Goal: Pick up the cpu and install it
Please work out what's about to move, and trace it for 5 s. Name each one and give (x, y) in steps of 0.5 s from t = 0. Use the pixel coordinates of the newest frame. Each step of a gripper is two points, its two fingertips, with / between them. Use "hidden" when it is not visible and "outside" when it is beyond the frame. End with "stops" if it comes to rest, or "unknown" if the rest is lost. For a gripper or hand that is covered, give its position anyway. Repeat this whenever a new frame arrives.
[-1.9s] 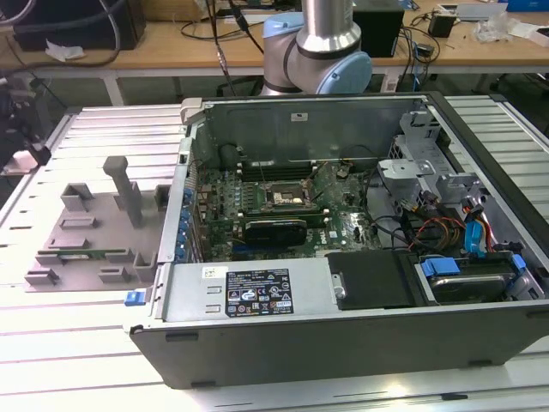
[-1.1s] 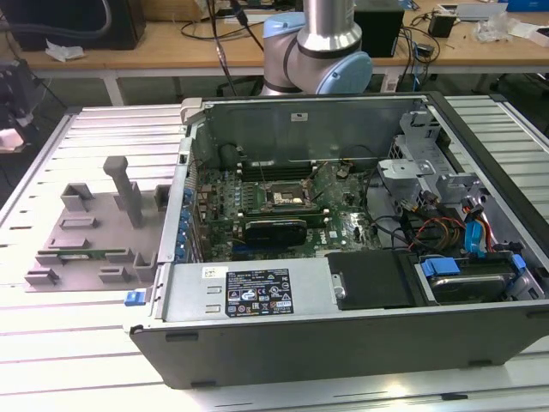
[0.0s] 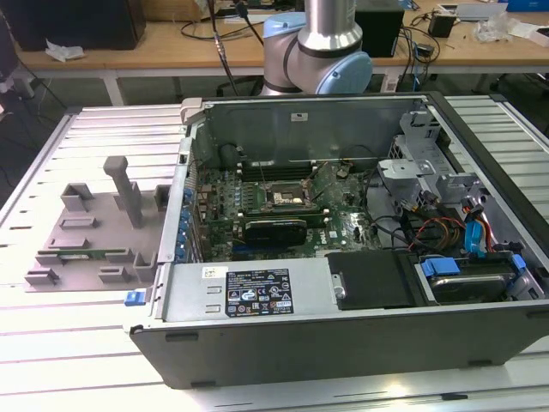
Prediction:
silver square CPU: (0, 111) (0, 109) (6, 108) (19, 107) (47, 107) (66, 106) (78, 105) (91, 105) (103, 104) (114, 104) (129, 103)
gripper: (9, 105)/outside (9, 105)/outside (21, 104)/outside (46, 104)/(8, 106) (74, 104)/(36, 106) (88, 103)/(51, 106) (98, 103)/(61, 105) (117, 103)/(80, 105) (128, 103)/(91, 105) (139, 103)/(102, 105) (156, 102)/(119, 105)

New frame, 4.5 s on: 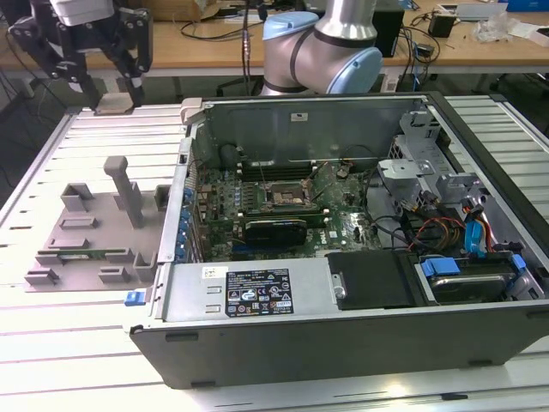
silver square CPU: (114, 104) (129, 103) (142, 103) (153, 102) (170, 102) (188, 101) (209, 101) (241, 100) (265, 102) (275, 106) (278, 111)
gripper: (139, 103)/(102, 105) (156, 102)/(119, 105) (166, 102)/(129, 104) (177, 102)/(140, 104) (186, 102)/(150, 104) (203, 102)/(166, 104) (230, 102)/(194, 104) (257, 101)/(221, 103) (286, 105)/(251, 106) (293, 108)/(259, 110) (299, 115)/(267, 117)

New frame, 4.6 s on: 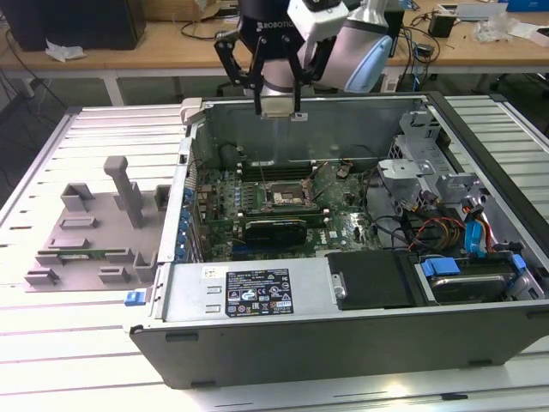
silver square CPU: (277, 106) (279, 112) (280, 118) (281, 124) (283, 130) (284, 136) (286, 141) (288, 147) stops
gripper: (295, 110)/(262, 112) (300, 117)/(267, 118) (299, 122)/(268, 124) (299, 128)/(268, 129) (299, 133)/(269, 135) (301, 140)/(272, 142) (303, 144)/(274, 146) (303, 149)/(275, 151) stops

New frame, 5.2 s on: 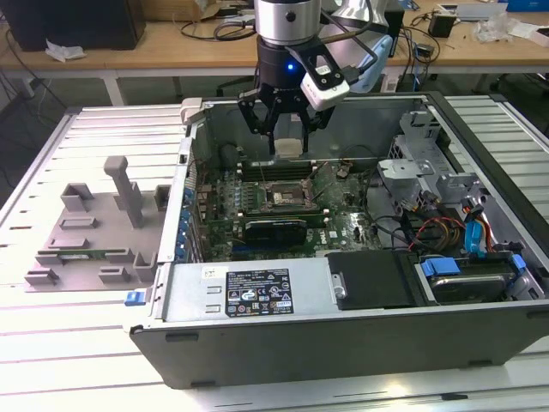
gripper: (303, 151)/(275, 152) (304, 152)/(275, 152) (304, 154)/(276, 151) (304, 156)/(277, 150) (303, 157)/(278, 150) (303, 158)/(278, 149) (302, 159)/(279, 149) (301, 160)/(280, 149) (299, 162)/(281, 148) stops

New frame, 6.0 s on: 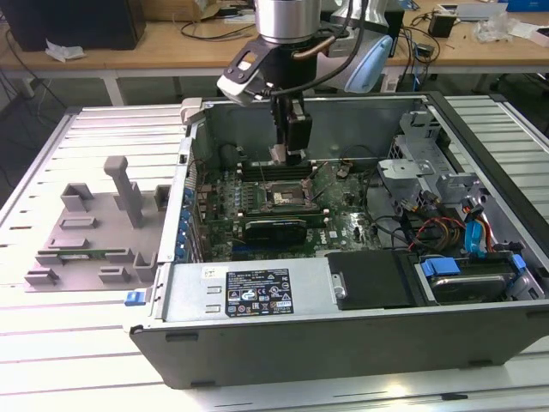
silver square CPU: (287, 154) (287, 154) (287, 157) (287, 162) (287, 168) (287, 174) (287, 180) (287, 184) (287, 187) (288, 189) (289, 191)
gripper: (293, 165)/(285, 148) (290, 165)/(287, 148) (288, 169)/(287, 151) (288, 174)/(287, 157) (287, 180)/(286, 163) (287, 187)/(286, 170) (287, 194)/(285, 176) (287, 195)/(285, 178) (288, 198)/(285, 181) stops

